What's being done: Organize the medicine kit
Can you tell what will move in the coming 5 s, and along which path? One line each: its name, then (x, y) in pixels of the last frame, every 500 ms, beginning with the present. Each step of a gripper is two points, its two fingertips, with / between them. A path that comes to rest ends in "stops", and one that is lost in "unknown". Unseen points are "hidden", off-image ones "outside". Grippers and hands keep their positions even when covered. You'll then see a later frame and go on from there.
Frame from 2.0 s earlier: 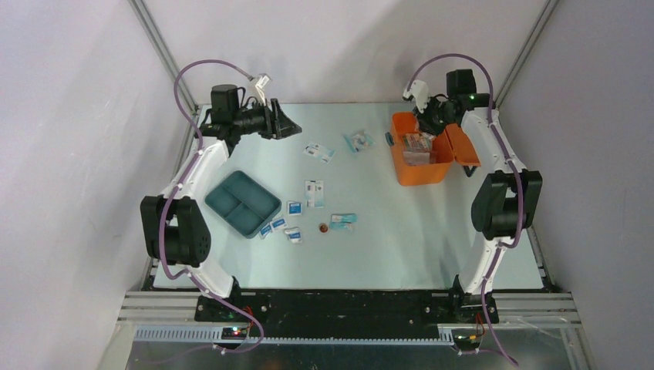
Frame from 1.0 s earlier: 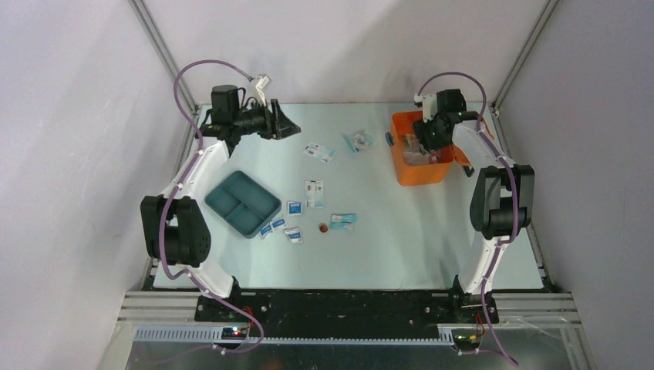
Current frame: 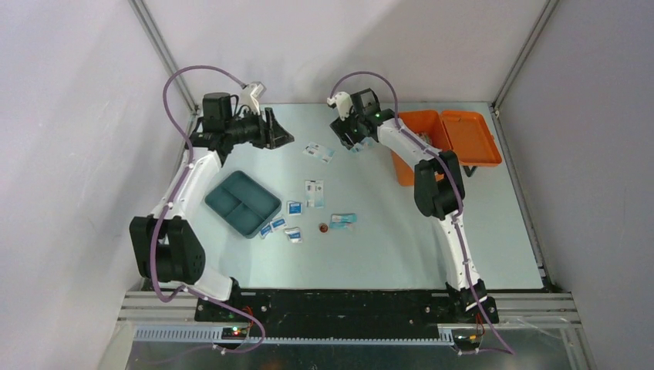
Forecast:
small clear bag with teal strip: (359, 141) hidden hidden (333, 116) (328, 131) (323, 139) (342, 138) (377, 141) (412, 143) hidden hidden
robot's left gripper: (282, 135)/(293, 137) (277, 139)/(287, 140) (276, 139)/(286, 141) (282, 137)/(291, 145) (311, 128)/(316, 150) (319, 133)/(322, 151) (319, 129)/(324, 150) (293, 134)/(307, 152) (292, 146)/(311, 155) (289, 145)/(310, 154) (286, 145)/(308, 154)
robot's right gripper: (343, 143)/(355, 131) (344, 149)/(352, 140) (353, 145)/(353, 145) (337, 137)/(337, 137) (330, 123)/(330, 123) (327, 127)/(327, 127) (327, 126)/(327, 126) (367, 123)/(367, 123) (419, 125)/(419, 125) (423, 150)/(423, 150) (390, 143)/(399, 141)

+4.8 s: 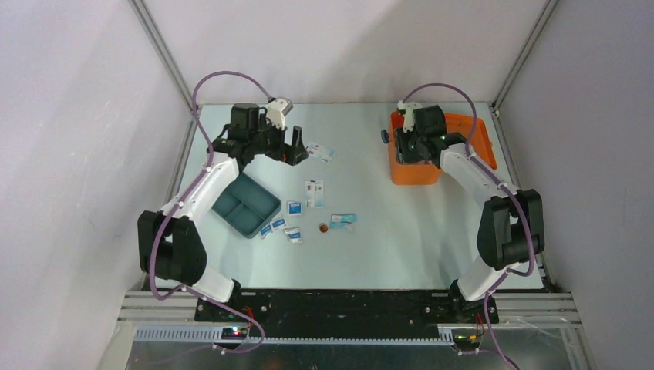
teal divided tray: (243, 203) (243, 203) (243, 203) (243, 203) (243, 203) (243, 203) (243, 203) (240, 203) (241, 172) (257, 149) (276, 148)
robot's left gripper: (286, 145)/(308, 154) (285, 148)/(307, 155) (280, 149)/(304, 154) (258, 152)/(285, 154) (230, 175)/(256, 170) (222, 186)/(248, 178) (228, 197)/(243, 191) (236, 193)/(236, 193) (230, 162)/(230, 162) (249, 139)/(249, 139) (269, 147)/(269, 147)
robot's right gripper: (398, 157)/(406, 155) (375, 141)/(386, 136) (352, 136)/(365, 130) (380, 140)/(401, 130) (395, 157)/(408, 151) (392, 172)/(394, 171) (389, 167)/(405, 158) (386, 160)/(401, 150) (336, 124)/(346, 115) (303, 140)/(309, 129) (294, 154)/(297, 143)

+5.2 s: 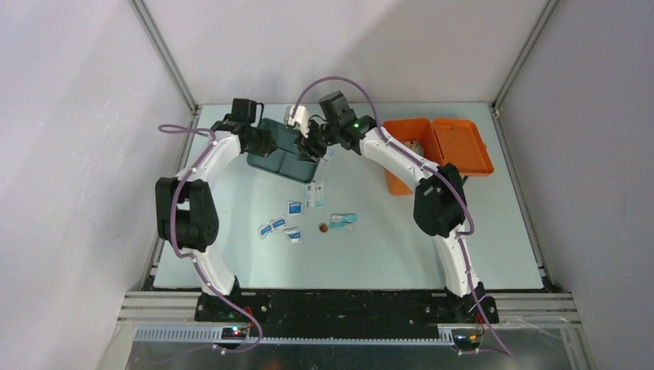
teal divided tray: (284, 150) (290, 145) (294, 141) (302, 132) (330, 105) (408, 87) (425, 129) (417, 133) (414, 138) (413, 143) (413, 146)
robot's left gripper: (275, 147)/(275, 147) (281, 143)/(281, 143) (285, 139)/(285, 139) (284, 135)/(287, 105) (258, 76)/(278, 59) (249, 112)/(276, 106) (260, 140)/(286, 138) stops
robot's right gripper: (297, 159)/(300, 147) (306, 159)/(309, 145) (314, 154)/(316, 146) (320, 145)/(320, 145) (337, 119)/(337, 119) (413, 121)/(413, 121) (425, 149)/(425, 149) (420, 151)/(420, 151) (418, 155)/(418, 155) (416, 161)/(416, 161) (418, 167)/(418, 167)

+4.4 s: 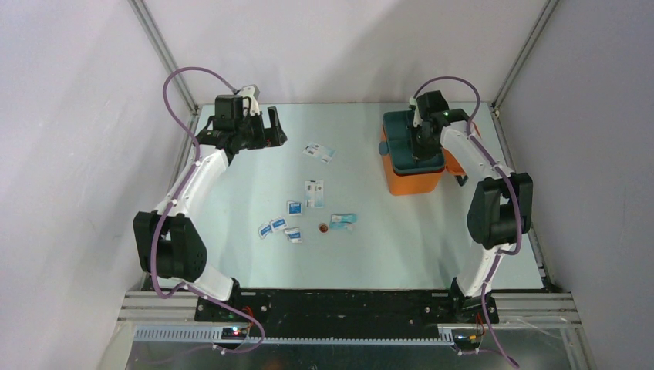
robot's left gripper: (259, 140)/(285, 137) (259, 140)/(285, 137) (259, 138)/(285, 135) (259, 139)/(285, 136) (259, 139)/(285, 136) (259, 138)/(285, 136) (259, 138)/(285, 136) (259, 138)/(285, 136) (298, 129)/(319, 128) (368, 147)/(381, 140) (383, 149)/(390, 143)
robot's right gripper: (417, 160)/(417, 160) (417, 166)/(417, 166) (420, 168)/(420, 168) (410, 143)/(418, 142) (389, 143)/(400, 139) (387, 147)/(398, 142) (387, 150)/(398, 145) (380, 153)/(394, 145) (371, 147)/(385, 137) (395, 127)/(412, 120) (401, 133)/(418, 127)

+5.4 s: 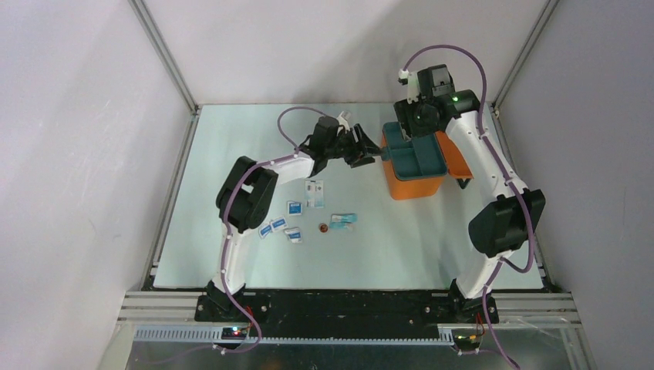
robot's left gripper: (376, 159)/(384, 152) (379, 156)/(386, 149) (381, 155)/(388, 149) (383, 154)/(389, 149) (385, 155)/(389, 150) (387, 151)/(389, 147) (367, 167)/(376, 155) (318, 123)/(338, 121) (284, 145)/(302, 140) (296, 166)/(306, 165) (308, 185)/(315, 184)
robot's right gripper: (404, 137)/(421, 131) (405, 137)/(422, 131) (405, 142)/(422, 136) (405, 142)/(422, 136) (405, 143)/(421, 138) (405, 144)/(421, 139) (404, 145)/(420, 140) (395, 140)/(410, 133) (353, 144)/(363, 136) (338, 174)/(345, 167) (327, 189)/(337, 187)

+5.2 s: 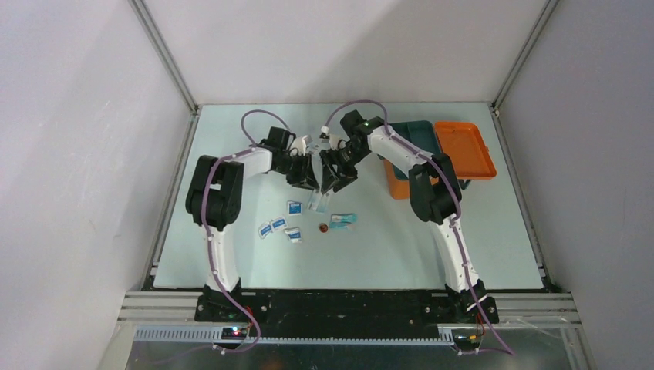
white and blue bandage packet: (320, 199) (326, 202) (326, 202) (326, 203) (324, 203) (329, 181) (348, 133) (391, 130) (398, 136) stops
robot's left gripper: (315, 188)/(319, 188) (323, 190)/(323, 190) (294, 171)/(303, 167) (273, 161)/(283, 156) (269, 162)/(279, 157) (269, 163)/(279, 158) (269, 152)/(278, 147) (264, 152)/(273, 146) (259, 157)/(268, 150) (260, 157)/(269, 150) (265, 157)/(278, 150)
robot's right gripper: (323, 192)/(334, 191) (327, 185)/(338, 182) (338, 192)/(338, 180) (331, 205)/(324, 194) (334, 206)/(330, 199) (330, 194)/(330, 194) (365, 139)/(365, 139) (392, 136)/(392, 136) (396, 141)/(396, 141) (394, 141)/(397, 143) (366, 122)/(376, 122)

